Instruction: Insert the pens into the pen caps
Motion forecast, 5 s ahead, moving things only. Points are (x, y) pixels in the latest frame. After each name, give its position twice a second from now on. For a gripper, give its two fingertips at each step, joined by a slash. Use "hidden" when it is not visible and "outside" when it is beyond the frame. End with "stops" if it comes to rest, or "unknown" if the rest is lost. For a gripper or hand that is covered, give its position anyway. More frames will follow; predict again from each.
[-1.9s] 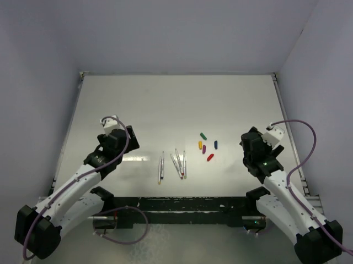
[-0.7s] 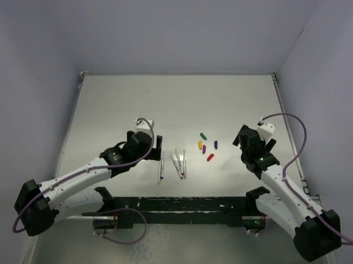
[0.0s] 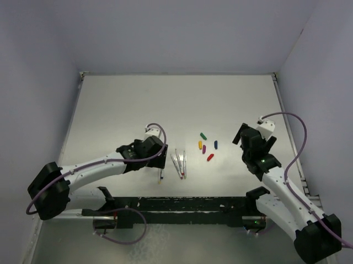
robot's left gripper: (144, 158)/(163, 162) (148, 162)/(159, 163) (152, 161)/(162, 162) (153, 162)/(162, 163) (151, 161)/(164, 163) (150, 159)/(161, 160) (149, 162)/(160, 162) (150, 162)/(160, 163) (148, 165)/(157, 166) (150, 166)/(158, 167) (155, 170)/(161, 170)
robot's right gripper: (242, 135)/(260, 143) (240, 135)/(259, 143) (239, 136)/(258, 144) (239, 136)/(258, 144) (238, 136)/(257, 144) (237, 137)/(256, 144) (236, 137)/(255, 144) (236, 137)/(255, 144) (237, 138)/(255, 145) (234, 139)/(252, 146) (233, 138)/(252, 145)

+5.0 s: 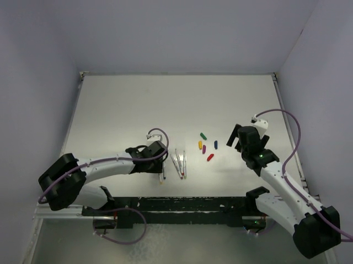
robot's left gripper: (155, 170)/(161, 171) (155, 170)/(161, 170) (155, 171)/(158, 171) (157, 168)/(157, 168) (153, 165)/(153, 165) (152, 164)/(152, 164) (157, 165)/(157, 165) (160, 166)/(160, 166) stops
robot's right gripper: (233, 138)/(252, 145) (233, 138)/(252, 146) (233, 138)/(251, 145) (230, 140)/(248, 146) (222, 141)/(236, 143) (203, 144)/(220, 143) (197, 143)/(203, 142) (196, 142)/(201, 141) (197, 141)/(203, 141) (199, 143)/(201, 142) (199, 143)/(199, 143)

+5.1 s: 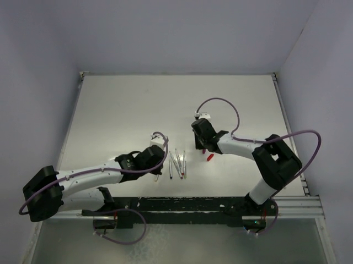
white pen with yellow end: (161, 169) (170, 163) (188, 165) (197, 167) (198, 163) (198, 159) (197, 157) (197, 155) (197, 155) (196, 153) (193, 152)
yellow pen cap: hidden (198, 129) (203, 128) (207, 129) (206, 131) (205, 132) (203, 133) (202, 134) (201, 135) (199, 137) (197, 136)
robot's left gripper: (162, 166)/(162, 166) (171, 162)/(171, 162) (191, 163)/(191, 163) (198, 166)/(198, 166) (200, 160)/(200, 160) (199, 158)/(199, 158) (198, 154)/(198, 154) (198, 154)/(198, 154) (198, 153)/(198, 153) (197, 151)/(197, 151) (195, 149)/(195, 149)
robot's right gripper: (199, 143)/(199, 143) (199, 126)/(199, 126) (203, 125)/(203, 125) (209, 126)/(209, 126) (208, 129)/(208, 129) (205, 130)/(205, 129) (204, 131)/(204, 131) (203, 132)/(203, 132) (202, 132)/(202, 132) (200, 135)/(200, 135) (197, 137)/(197, 137)

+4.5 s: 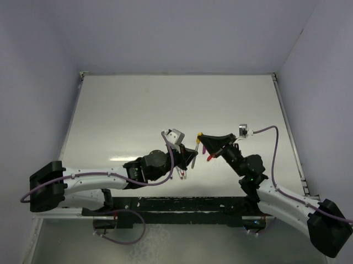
white pen with yellow end: (196, 153) (193, 152) (190, 150) (187, 148) (172, 143) (158, 133) (158, 134) (161, 134) stops
yellow pen cap: (199, 137) (197, 136) (195, 135) (191, 134) (174, 130) (157, 120) hidden hidden hidden (163, 124) (163, 124)
robot's left gripper: (197, 151)/(197, 151) (195, 149)/(195, 149) (193, 145)/(193, 145) (189, 142)/(189, 142) (177, 140)/(177, 140) (157, 131)/(157, 131) (160, 132)/(160, 132) (160, 130)/(165, 130) (156, 128)/(164, 128) (159, 154)/(167, 155) (162, 165)/(169, 167)
robot's right gripper: (199, 135)/(200, 135) (197, 137)/(197, 137) (195, 135)/(195, 135) (191, 134)/(191, 134) (189, 135)/(196, 133) (193, 136)/(209, 135) (199, 135)/(216, 135) (196, 139)/(213, 138) (198, 139)/(215, 138) (202, 138)/(217, 139) (207, 136)/(217, 137)

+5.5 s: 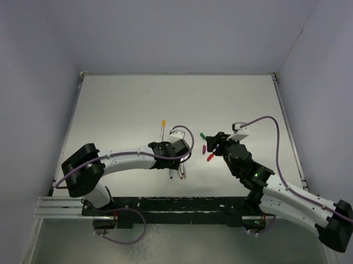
white pen with blue end: (170, 165) (169, 165) (168, 165) (165, 165) (162, 165) (164, 165) (165, 165) (158, 170) (163, 161) (176, 155) (180, 155)
robot's left gripper: (168, 162)/(175, 164) (166, 163)/(173, 165) (164, 163)/(171, 165) (160, 166)/(165, 167) (161, 167)/(165, 167) (163, 168)/(163, 168) (166, 166)/(166, 166) (157, 171)/(157, 171) (162, 163)/(162, 163) (177, 157)/(177, 157) (180, 157)/(180, 157)
robot's right gripper: (207, 136)/(217, 137) (207, 139)/(216, 139) (206, 139)/(216, 139) (207, 141)/(216, 142) (208, 141)/(217, 142) (209, 141)/(218, 142) (209, 140)/(222, 141) (218, 131)/(225, 133) (220, 135)/(226, 136) (216, 140)/(221, 141) (215, 140)/(220, 141)

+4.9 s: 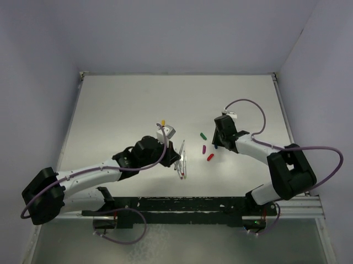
white pen with blue end: (180, 155) (181, 156) (181, 157) (181, 159) (180, 160) (193, 161) (200, 157) (202, 155) stops
blue pen cap: (216, 145) (216, 145) (216, 145) (215, 144) (214, 144) (215, 134) (211, 131) (208, 129) (207, 129) (207, 131) (206, 134)
robot's left gripper: (180, 157)/(180, 157) (182, 158)/(182, 158) (182, 159)/(182, 159) (182, 161)/(182, 161) (181, 161)/(181, 161) (193, 163)/(193, 163) (201, 158)/(201, 158) (202, 156)/(202, 156) stops
robot's right gripper: (215, 140)/(220, 141) (214, 141)/(219, 141) (214, 142)/(218, 143) (215, 141)/(216, 142) (214, 141)/(215, 141) (216, 130)/(216, 130) (212, 127)/(213, 127) (209, 126)/(209, 126) (208, 127)/(208, 127) (207, 128)/(208, 128) (207, 130)/(207, 130)

